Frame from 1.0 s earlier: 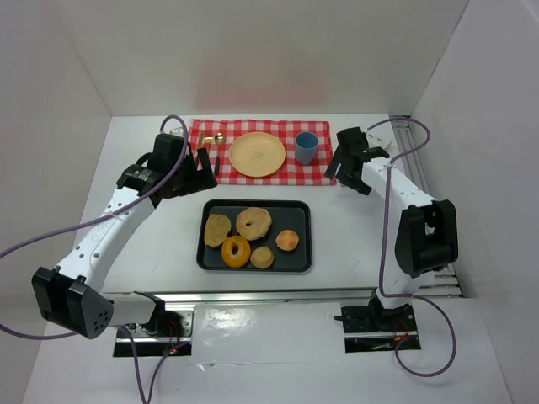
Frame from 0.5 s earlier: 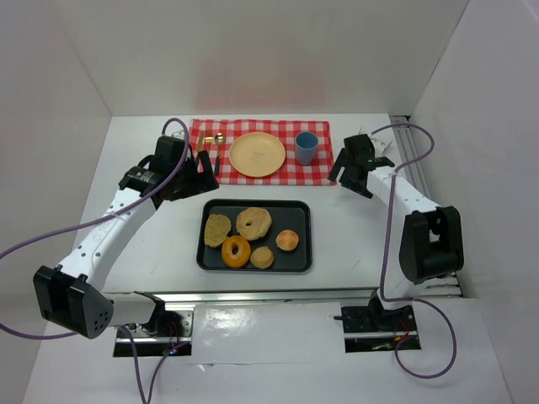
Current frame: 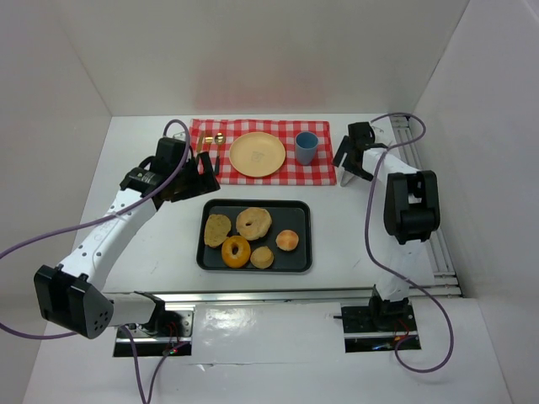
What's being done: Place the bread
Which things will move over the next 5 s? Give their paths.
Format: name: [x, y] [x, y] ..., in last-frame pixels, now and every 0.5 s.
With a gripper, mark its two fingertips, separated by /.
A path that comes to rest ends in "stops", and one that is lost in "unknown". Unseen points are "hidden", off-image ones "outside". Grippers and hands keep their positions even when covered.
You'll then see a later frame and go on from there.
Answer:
metal tongs: [360, 158] [360, 157] [357, 157] [339, 173] [293, 241] [278, 255] [267, 251] [264, 250] [262, 229] [283, 182] [280, 157]
orange glazed donut: [236, 252] [236, 252] [236, 252] [236, 252] [236, 252] [236, 252] [236, 252] [235, 252] [230, 231] [256, 180] [258, 154]
robot's left gripper: [192, 193]/[218, 186] [193, 194]/[220, 187] [194, 195]/[220, 188] [193, 191]/[219, 184] [187, 189]/[213, 181] [177, 188]/[204, 179] [177, 194]/[204, 185] [177, 196]/[203, 187] [175, 196]/[202, 187] [169, 196]/[195, 186] [162, 194]/[189, 184]
robot's right gripper: [341, 166]/[363, 176] [348, 160]/[368, 169] [358, 154]/[362, 156] [328, 181]/[335, 182] [288, 247]/[298, 244] [273, 257]/[286, 254] [262, 255]/[277, 250] [259, 255]/[273, 249] [260, 230]/[267, 227] [282, 183]/[289, 182] [276, 159]/[282, 159]

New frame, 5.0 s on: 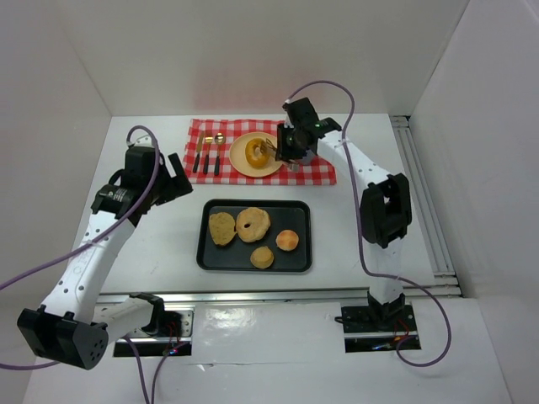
metal tongs: [280, 155] [269, 145] [287, 180] [282, 226] [285, 223] [287, 168] [284, 161] [303, 144] [344, 147] [366, 156] [363, 153]
orange glazed donut: [258, 152] [249, 147] stops
large pale bagel: [253, 225] [253, 225] [253, 225] [253, 224] [256, 216] [262, 155] [263, 156] stops
robot's left gripper: [162, 194]/[189, 184] [162, 195]/[189, 184] [162, 195]/[190, 184] [164, 195]/[191, 184] [165, 194]/[191, 184] [166, 194]/[193, 183] [166, 194]/[193, 183] [167, 194]/[193, 184] [171, 194]/[196, 183] [174, 190]/[199, 179] [172, 187]/[197, 177]
robot's right gripper: [276, 159]/[282, 159] [263, 148]/[278, 148] [282, 187]/[296, 184] [277, 230]/[294, 227] [283, 227]/[290, 226] [286, 169]/[292, 168] [277, 167]/[292, 166] [286, 144]/[303, 144] [350, 147]/[369, 152] [360, 161]/[378, 167] [354, 163]/[371, 168]

